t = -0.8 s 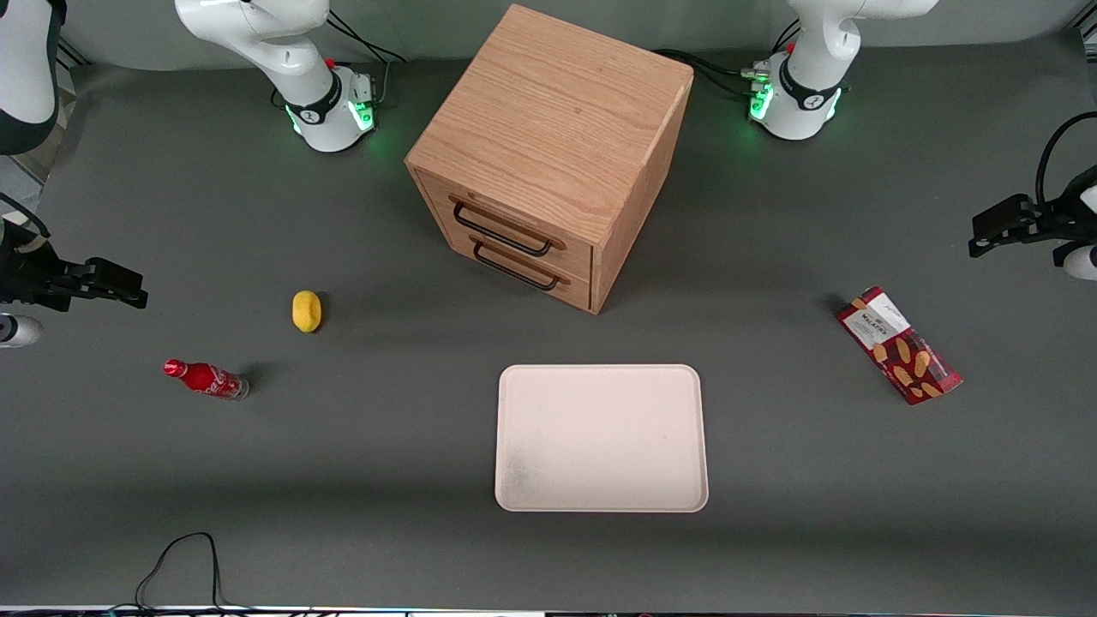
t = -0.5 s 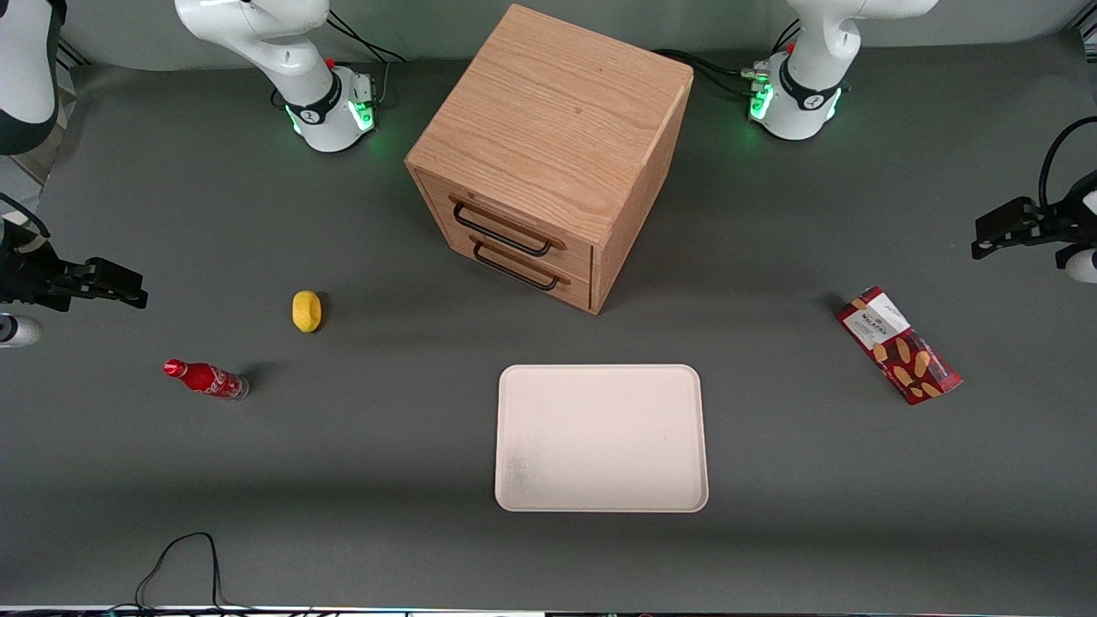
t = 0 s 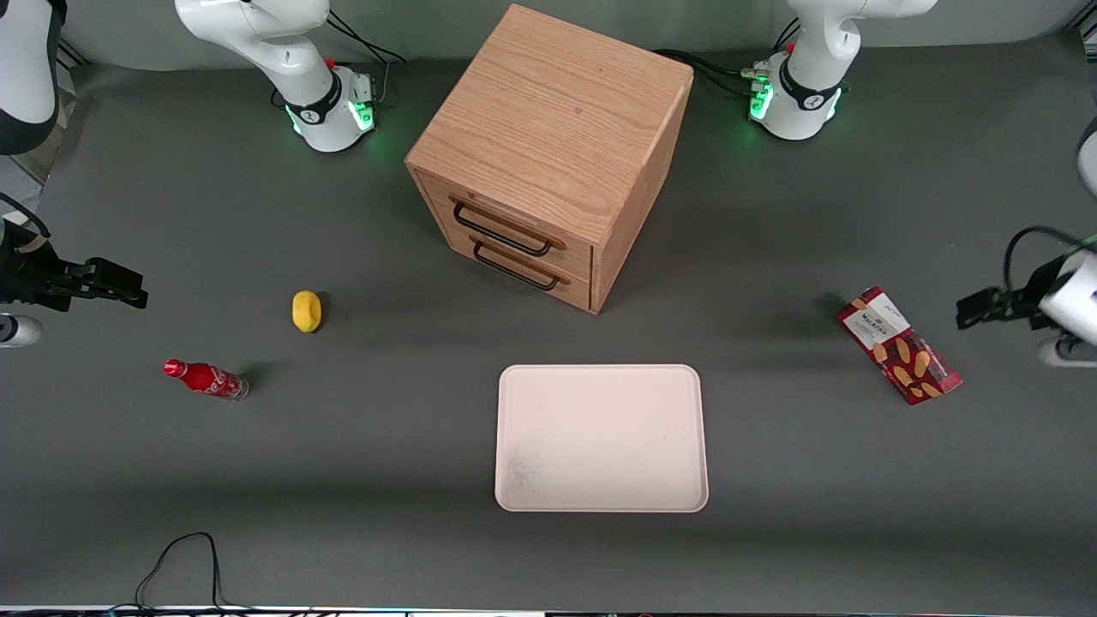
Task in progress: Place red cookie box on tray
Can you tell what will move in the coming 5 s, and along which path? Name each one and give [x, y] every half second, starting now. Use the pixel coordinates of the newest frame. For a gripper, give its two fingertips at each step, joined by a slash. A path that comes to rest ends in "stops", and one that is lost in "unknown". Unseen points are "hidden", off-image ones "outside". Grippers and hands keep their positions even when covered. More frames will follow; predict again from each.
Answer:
red cookie box: [898, 346] [898, 346] [898, 348] [898, 350] [921, 360] [848, 365] [768, 398] [692, 428] stops
gripper: [963, 323]/[1030, 323] [914, 363]/[959, 339] [889, 357]/[914, 337] [895, 351]/[898, 348] [918, 362]/[922, 361] [839, 369]/[843, 369] [717, 410]/[721, 410] [690, 429]/[693, 429] [677, 434]/[705, 433] [744, 417]/[804, 411] [875, 321]/[945, 320]

